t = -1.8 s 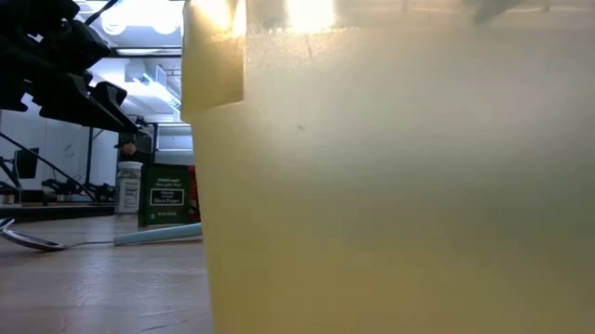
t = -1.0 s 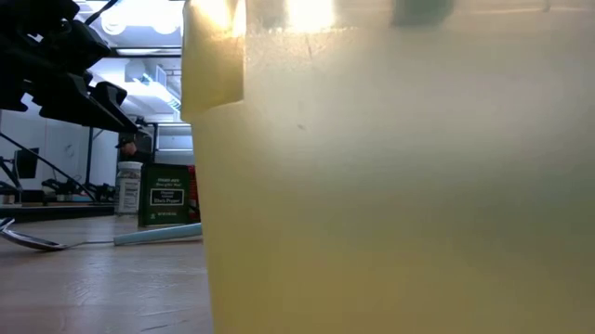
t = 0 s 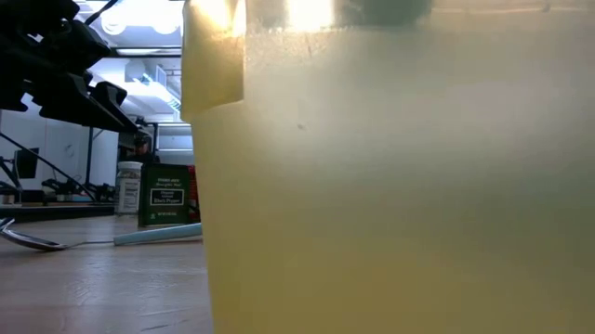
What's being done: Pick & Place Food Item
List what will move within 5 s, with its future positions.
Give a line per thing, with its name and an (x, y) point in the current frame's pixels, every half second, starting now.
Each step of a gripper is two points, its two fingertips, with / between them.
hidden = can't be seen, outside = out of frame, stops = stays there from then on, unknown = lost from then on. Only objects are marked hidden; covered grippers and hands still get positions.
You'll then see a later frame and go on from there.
robot's left gripper: (136, 130)/(121, 129) (136, 130)/(121, 129) (136, 130)/(121, 129) (136, 130)/(121, 129) (136, 130)/(121, 129) (136, 130)/(121, 129) (136, 130)/(121, 129) (136, 130)/(121, 130) (162, 95)/(155, 81) (159, 116)/(162, 98) (149, 142)/(161, 129)
robot's right gripper: (348, 109)/(327, 91) (314, 126)/(291, 107) (306, 114)/(296, 108) (319, 88)/(318, 83) (343, 78)/(342, 78) stops

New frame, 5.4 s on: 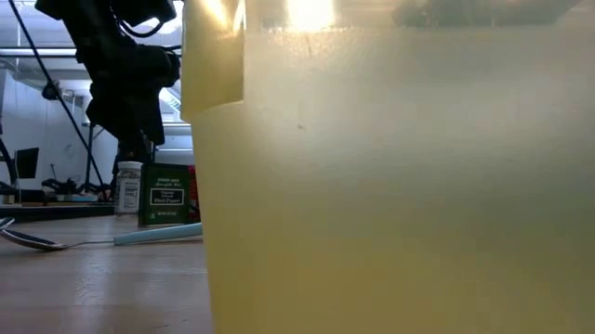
green black pepper tin: (165, 195) (165, 195) (166, 192) (175, 178) (183, 164) (196, 144) hidden hidden hidden hidden hidden
robot's left gripper: (144, 155)/(159, 144) (152, 164)/(164, 157) (153, 188)/(164, 188) (161, 190)/(166, 190) (166, 185)/(171, 185) (190, 136)/(197, 132) (214, 128)/(222, 122) (252, 132)/(261, 127) (266, 158)/(277, 154) (268, 189)/(279, 186) (264, 188)/(288, 180)

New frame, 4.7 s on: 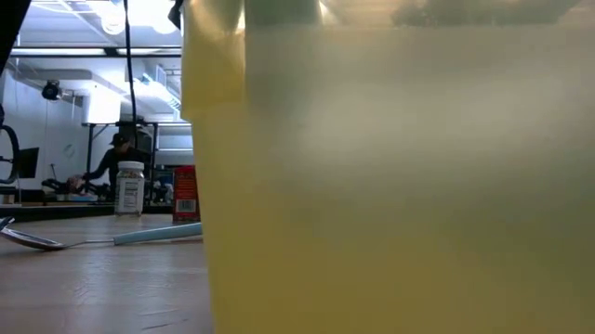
translucent yellow plastic bin: (394, 165) (390, 164) (375, 162) stops
robot's left gripper: (267, 187)/(282, 183) (263, 188)/(291, 178) (263, 147)/(295, 130) (254, 75)/(279, 54) (238, 24)/outside (226, 30)/outside (226, 29)/outside (226, 30)/outside (226, 29)/outside (226, 30)/outside (223, 37)/(213, 2)
robot's right gripper: (343, 84)/(343, 84) (343, 84)/(343, 84) (343, 84)/(343, 84) (343, 84)/(343, 84) (343, 84)/(343, 84) (343, 84)/(343, 84) (343, 84)/(343, 84) (343, 84)/(343, 84) (343, 84)/(343, 84) (343, 83)/(343, 84) (350, 61)/(338, 69)

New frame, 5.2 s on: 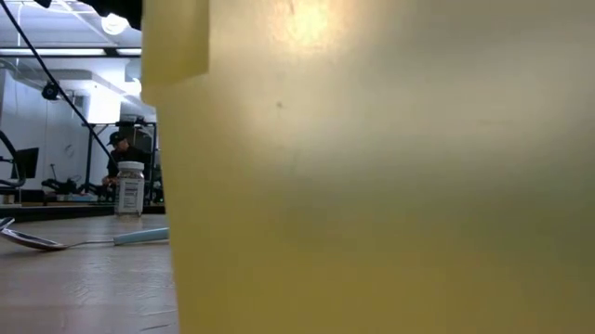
robot's left gripper: (221, 43)/(211, 9) (219, 47)/(209, 15) (217, 53)/(206, 22) (216, 55)/(204, 26) (215, 57)/(204, 28) (215, 58)/(203, 29) (215, 58)/(203, 29) (215, 58)/(203, 29) (213, 61)/(201, 33) (211, 65)/(199, 38) (211, 65)/(199, 39)
robot's right gripper: (345, 47)/(332, 62) (326, 89)/(303, 99) (300, 134)/(273, 143) (292, 172)/(268, 174) (289, 197)/(266, 195) (282, 201)/(268, 198) (278, 199)/(271, 198) (281, 201)/(273, 199) (287, 150)/(280, 151) (345, 65)/(335, 72) (460, 25)/(443, 39)

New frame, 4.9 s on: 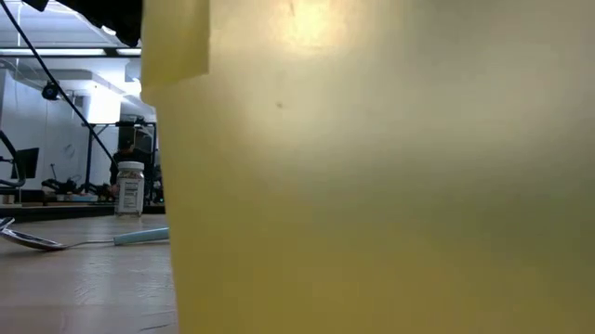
robot's right gripper: (435, 29)/(420, 41) (584, 35)/(557, 54) outside outside outside outside outside outside outside outside (526, 43)/(495, 60)

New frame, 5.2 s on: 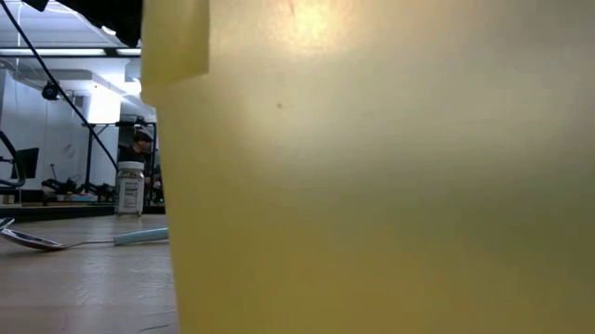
robot's left gripper: (211, 65)/(199, 39) (211, 65)/(199, 39) (211, 65)/(199, 39) (211, 65)/(199, 39) (211, 65)/(199, 39) (211, 65)/(199, 39) (211, 65)/(199, 39) (214, 63)/(214, 32) (193, 94)/(215, 63) (168, 123)/(207, 106) (167, 151)/(206, 144)
robot's right gripper: (481, 72)/(464, 72) (411, 55)/(401, 60) (375, 75)/(375, 87) (374, 73)/(370, 86) (372, 77)/(371, 93) stops

